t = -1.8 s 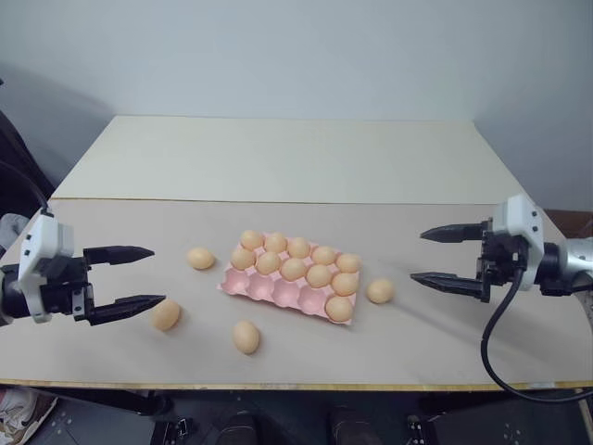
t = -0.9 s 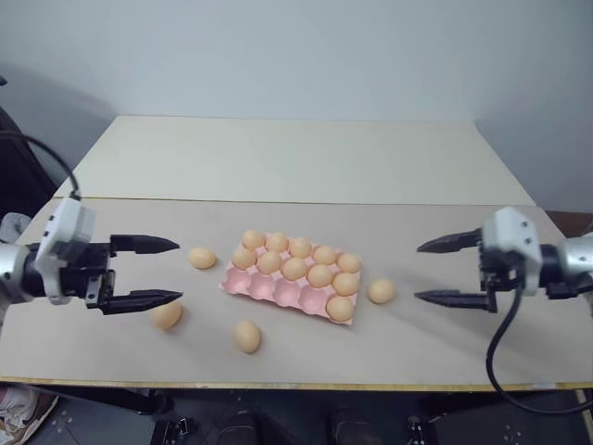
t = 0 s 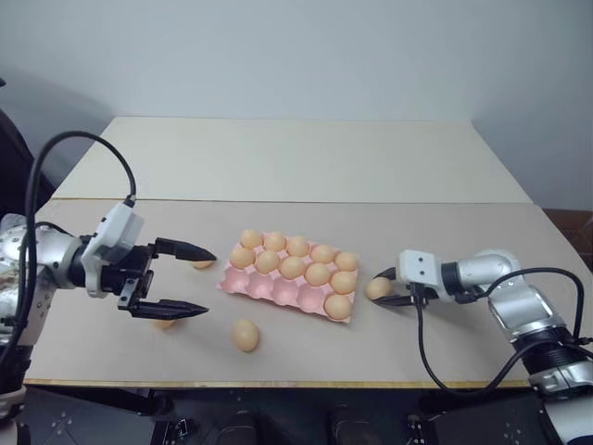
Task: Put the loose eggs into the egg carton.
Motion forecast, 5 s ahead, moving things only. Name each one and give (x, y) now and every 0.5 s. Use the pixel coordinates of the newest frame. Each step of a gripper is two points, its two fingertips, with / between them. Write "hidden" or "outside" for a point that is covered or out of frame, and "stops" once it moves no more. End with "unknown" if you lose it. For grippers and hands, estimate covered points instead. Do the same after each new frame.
brown egg: (379, 289) (331, 272) (312, 294) stops
brown egg: (165, 314) (165, 314) (165, 314) (165, 314) (165, 314) (165, 310) (170, 301) (273, 276) (279, 283) (285, 290) (286, 291)
left gripper: (217, 259)/(209, 310) (193, 238)/(193, 286) (201, 240)/(198, 288) (169, 252)/(168, 298) (149, 272)/(154, 313) (158, 288)/(170, 320) (173, 287)/(187, 314) (279, 262)/(287, 294) (227, 256)/(234, 292) (174, 250)/(180, 291) (157, 252)/(168, 288)
right gripper: (373, 278)/(372, 300) (326, 259)/(324, 286) (311, 265)/(309, 309) (387, 262)/(389, 312) (406, 263)/(409, 314) (398, 262)/(401, 314) (399, 257)/(400, 310) (392, 250)/(392, 303) (393, 254)/(393, 305) (394, 257)/(394, 307) (400, 259)/(398, 309)

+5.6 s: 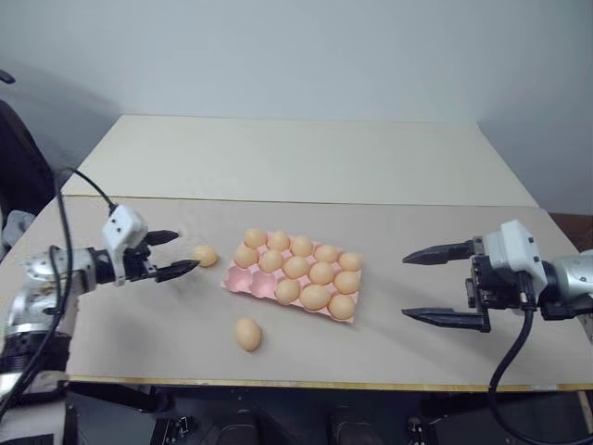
brown egg: (201, 258) (202, 251) (192, 252) (216, 258) (255, 278) (261, 282) stops
brown egg: (246, 336) (246, 336) (246, 336) (246, 336) (246, 336) (246, 336) (246, 336) (246, 336) (246, 336) (246, 333) (237, 267)
left gripper: (180, 235)/(201, 261) (206, 235)/(224, 257) (205, 241)/(217, 256) (236, 242)/(243, 265) (276, 251)/(280, 287) (218, 257)/(219, 299) (135, 261)/(133, 308) (206, 283)/(194, 334) (260, 311)/(236, 357) (262, 326)/(246, 349) (249, 256)/(245, 281)
right gripper: (402, 261)/(401, 311) (400, 261)/(400, 314) (400, 259)/(398, 311) (399, 259)/(397, 312) (399, 259)/(395, 313) (407, 263)/(405, 317) (416, 267)/(419, 321) (413, 265)/(415, 319) stops

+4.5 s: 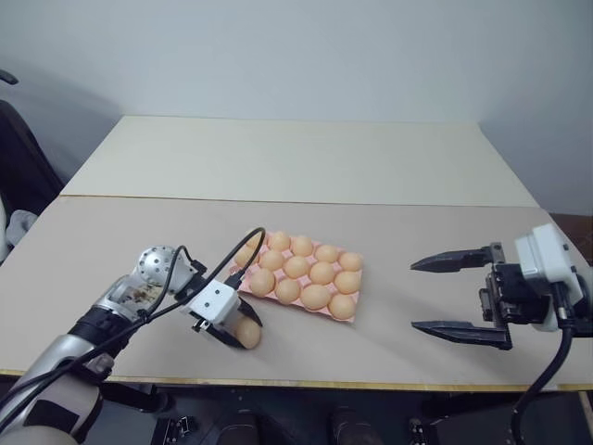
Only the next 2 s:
brown egg: (246, 333) (237, 267) (236, 273) stops
left gripper: (262, 326)/(246, 349) (249, 256)/(245, 281) (235, 242)/(235, 276) (199, 233)/(204, 273) (154, 258)/(164, 302)
right gripper: (410, 268)/(411, 324) (410, 265)/(411, 321) (410, 262)/(409, 317) (409, 259)/(408, 312) (408, 253)/(407, 303)

